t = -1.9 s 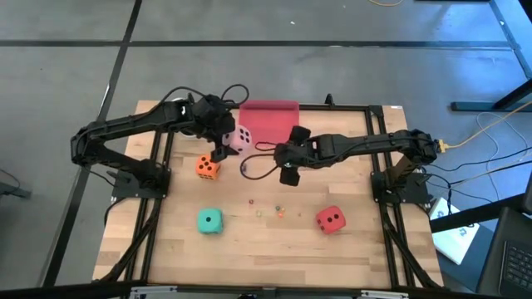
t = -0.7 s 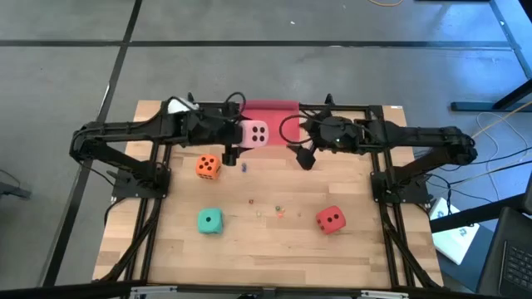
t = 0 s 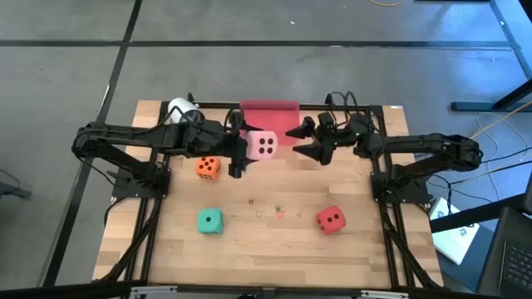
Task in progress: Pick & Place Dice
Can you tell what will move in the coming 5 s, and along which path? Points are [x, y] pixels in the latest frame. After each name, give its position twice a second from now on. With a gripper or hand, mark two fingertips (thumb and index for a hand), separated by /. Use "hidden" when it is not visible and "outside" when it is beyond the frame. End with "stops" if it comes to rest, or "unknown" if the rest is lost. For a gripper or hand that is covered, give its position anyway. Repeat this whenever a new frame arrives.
large pale pink die: [262, 145] [271, 146] [277, 148] [278, 154] [279, 154] [281, 154] stops
robot's left gripper: [264, 142]/[262, 166] [274, 143]/[272, 167] [283, 143]/[280, 166] [282, 134]/[280, 156] [280, 135]/[278, 156] [285, 134]/[283, 156] [289, 131]/[286, 153] [289, 128]/[286, 148] [289, 130]/[286, 149] [289, 128]/[285, 147] [288, 122]/[285, 142]
robot's right gripper: [292, 148]/[285, 134] [290, 147]/[281, 134] [294, 148]/[282, 135] [295, 152]/[283, 139] [293, 153]/[281, 138] [290, 156]/[280, 141] [292, 158]/[281, 140] [291, 158]/[281, 141] [290, 163]/[279, 147] stops

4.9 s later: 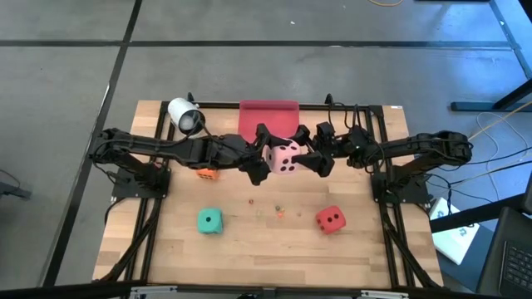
large pale pink die: [283, 156] [283, 157] [283, 157] [283, 156] [283, 156] [284, 154] [283, 150] [278, 136] [278, 120] [280, 115] [278, 107]
robot's left gripper: [288, 122]/[285, 142] [286, 122]/[285, 143] [284, 123]/[283, 145] [282, 123]/[282, 144] [281, 124]/[281, 145] [276, 123]/[277, 144] [241, 99]/[252, 122] [240, 116]/[247, 141] [237, 122]/[242, 147] [225, 118]/[232, 142] [230, 130]/[234, 153]
robot's right gripper: [289, 165]/[280, 150] [289, 164]/[280, 149] [290, 163]/[280, 147] [291, 160]/[282, 145] [292, 159]/[282, 144] [292, 159]/[283, 144] [294, 156]/[285, 141] [275, 137]/[276, 121] [276, 122]/[281, 108] [278, 117]/[284, 103] [272, 107]/[279, 93]

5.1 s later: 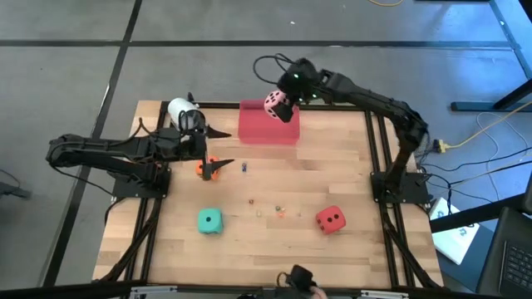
large pale pink die: [278, 105] [281, 113] [285, 122] [287, 126] stops
hand on the right: [304, 297]/[312, 288] [301, 294]/[310, 284] [299, 291]/[308, 281] [297, 290]/[306, 278] [296, 291]/[304, 283] [295, 292]/[303, 284] [295, 292]/[304, 283] [296, 297]/[304, 289] outside outside outside
robot's left gripper: [231, 133]/[235, 155] [239, 143]/[240, 165] [240, 144]/[241, 167] [240, 144]/[241, 167] [240, 144]/[241, 167] [240, 144]/[241, 167] [240, 144]/[241, 167] [240, 143]/[241, 165] [239, 140]/[242, 162] [239, 138]/[243, 159] [239, 137]/[243, 158]
robot's right gripper: [272, 108]/[280, 94] [278, 121]/[284, 107] [280, 127]/[286, 114] [280, 130]/[285, 117] [279, 131]/[284, 116] [279, 131]/[285, 115] [276, 122]/[282, 104] [270, 123]/[275, 107] [264, 125]/[262, 103] [263, 143]/[256, 120] [291, 145]/[283, 120]

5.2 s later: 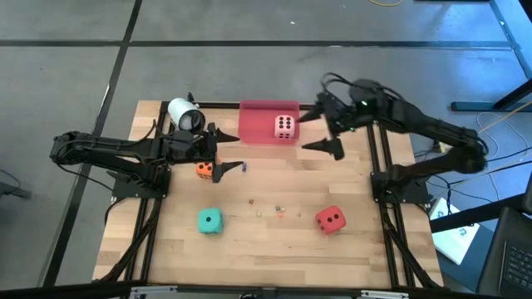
robot's left gripper: [240, 136]/[244, 157] [244, 142]/[248, 163] [248, 154]/[251, 174] stops
robot's right gripper: [302, 147]/[297, 122] [314, 160]/[314, 141] [305, 169]/[303, 150] [306, 179]/[299, 161] [308, 189]/[298, 171] [317, 195]/[310, 173] [325, 214]/[318, 192] [321, 226]/[312, 202] [320, 226]/[315, 204] [317, 225]/[309, 202] [319, 227]/[309, 203]

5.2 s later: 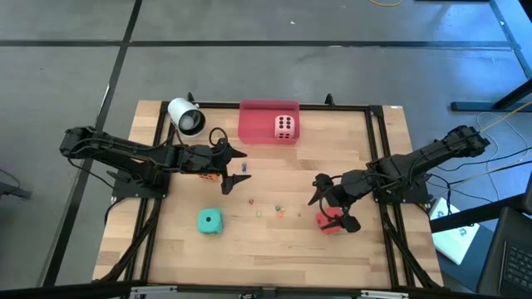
robot's right gripper: [322, 230]/[309, 207] [326, 227]/[320, 205] [331, 223]/[328, 201] [336, 232]/[329, 210] [336, 235]/[324, 214] [333, 237]/[321, 216] [338, 234]/[327, 213] [337, 231]/[325, 212] [336, 231]/[324, 212] [335, 230]/[325, 212] [332, 220]/[323, 201]

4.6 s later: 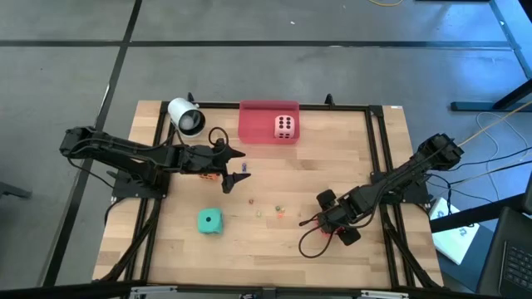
large red die: [329, 223] [327, 209] [311, 191] [290, 164] [275, 128] [264, 113] [270, 107] [280, 102] [285, 103] [287, 110] [288, 115]
hand on the right: outside outside outside outside outside [278, 295]/[285, 286] [279, 279]/[288, 265] [290, 264]/[300, 250] [295, 261]/[306, 248] [297, 267]/[308, 253] [298, 270]/[308, 257]
robot's left gripper: [245, 152]/[251, 170] [245, 152]/[251, 170] [243, 147]/[248, 168] [228, 136]/[235, 157] [227, 137]/[234, 157] [228, 139]/[235, 159] stops
robot's right gripper: [335, 230]/[325, 212] [332, 219]/[322, 199] [316, 204]/[309, 182] [291, 175]/[287, 153] [274, 139]/[274, 118] [261, 121]/[261, 101] [269, 118]/[268, 99] [280, 105]/[282, 88] [286, 108]/[287, 91] [286, 117]/[286, 101] [289, 124]/[289, 108]

